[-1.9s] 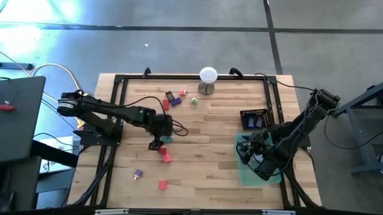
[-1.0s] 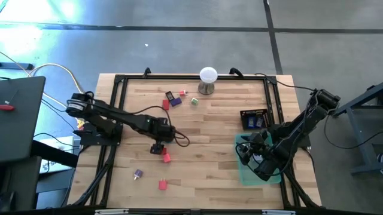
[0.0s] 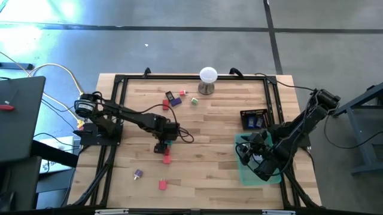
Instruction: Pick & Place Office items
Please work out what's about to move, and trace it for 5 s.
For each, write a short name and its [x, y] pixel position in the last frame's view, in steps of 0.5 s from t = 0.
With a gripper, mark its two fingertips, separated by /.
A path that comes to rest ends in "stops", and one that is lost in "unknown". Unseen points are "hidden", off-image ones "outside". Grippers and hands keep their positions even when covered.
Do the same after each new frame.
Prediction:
teal block: [168, 142] [168, 142] hidden hidden hidden [194, 146] [196, 146] [202, 146] [205, 148] stops
robot's left gripper: [167, 136]/[165, 146] [167, 140]/[166, 144] [169, 133]/[169, 138] [188, 141]/[188, 146] [195, 144]/[194, 150] [195, 144]/[194, 150] [195, 144]/[194, 150] [205, 147]/[204, 153] stops
robot's right gripper: [236, 142]/[240, 136] [236, 142]/[240, 136] [236, 141]/[240, 136] [227, 141]/[231, 135] [215, 150]/[217, 142] [213, 153]/[215, 142] [211, 160]/[214, 140] [205, 158]/[207, 140] [203, 158]/[204, 140] [203, 157]/[203, 142] [203, 154]/[203, 145]

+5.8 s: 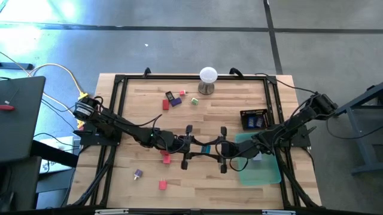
teal block: [206, 149] [206, 150] [206, 150] [217, 141] [240, 124] hidden hidden hidden hidden hidden [255, 116]
robot's left gripper: [208, 147]/[207, 153] [208, 146]/[207, 154] [208, 145]/[207, 155] [206, 142]/[205, 158] [203, 142]/[202, 158] [202, 143]/[201, 158] [202, 143]/[200, 158] [202, 142]/[201, 157] [201, 142]/[200, 157] [200, 141]/[198, 156] [185, 133]/[185, 148]
robot's right gripper: [203, 154]/[203, 146] [203, 154]/[203, 147] [203, 154]/[203, 147] [210, 144]/[212, 138] [238, 120]/[242, 117] [247, 113]/[252, 112] [250, 114]/[256, 113] [250, 114]/[257, 112] [250, 113]/[256, 111] [244, 112]/[250, 109] [239, 120]/[244, 116]

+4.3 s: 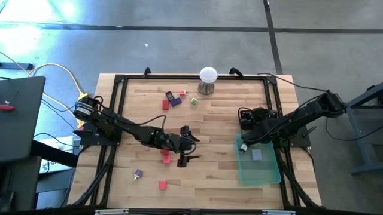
robot's left gripper: [200, 142]/[199, 157] [191, 137]/[189, 152] [185, 127]/[187, 142] [185, 125]/[187, 139] [183, 121]/[187, 137] [166, 110]/[175, 123] [160, 100]/[171, 108] [158, 98]/[170, 104] [157, 100]/[169, 105] [158, 102]/[170, 108] [158, 103]/[170, 108]
robot's right gripper: [249, 111]/[255, 109] [239, 119]/[245, 114] [239, 120]/[244, 116] stops

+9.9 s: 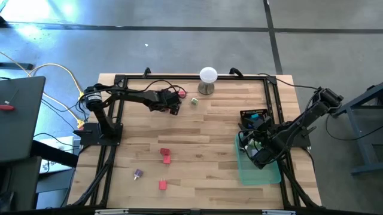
red rectangular block: [166, 106] [166, 106] [166, 106] [166, 106] hidden hidden hidden hidden [196, 115] [200, 131] [201, 142]
robot's left gripper: [159, 103]/[171, 108] [159, 103]/[171, 108] [158, 102]/[171, 107] [158, 102]/[170, 106] [159, 105]/[168, 108] [163, 107]/[167, 109] [165, 107]/[169, 110] [178, 109]/[181, 113] [197, 114]/[198, 120] [202, 129]/[201, 136] [203, 139]/[202, 147]
robot's right gripper: [238, 123]/[244, 118] [238, 123]/[244, 118] [238, 123]/[244, 119] [238, 123]/[244, 119] [238, 123]/[243, 119] [238, 123]/[243, 119] [237, 124]/[242, 120] [231, 130]/[235, 124] [218, 143]/[221, 136] [210, 134]/[213, 126] [205, 152]/[206, 135]

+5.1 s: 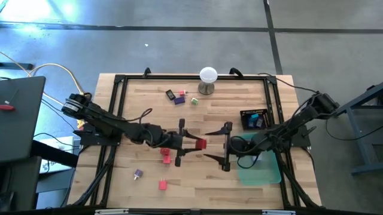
red rectangular block: [201, 144] [202, 144] [203, 145] [203, 146] [202, 148] [209, 143] [220, 135] [231, 126] [236, 127] [241, 130] [251, 121]
robot's left gripper: [203, 141]/[203, 149] [203, 142]/[202, 150] [205, 142]/[205, 149] [205, 142]/[205, 149] [205, 143]/[204, 151] [205, 143]/[204, 152] [204, 137]/[204, 149] [202, 133]/[203, 143] stops
robot's right gripper: [203, 153]/[205, 135] [203, 159]/[203, 140] [199, 160]/[198, 141] [199, 161]/[198, 142] [199, 157]/[198, 145] [198, 153]/[198, 146] [206, 142]/[208, 135] [228, 122]/[234, 118] [230, 125]/[235, 121] [231, 130]/[236, 125] [246, 118]/[249, 114]

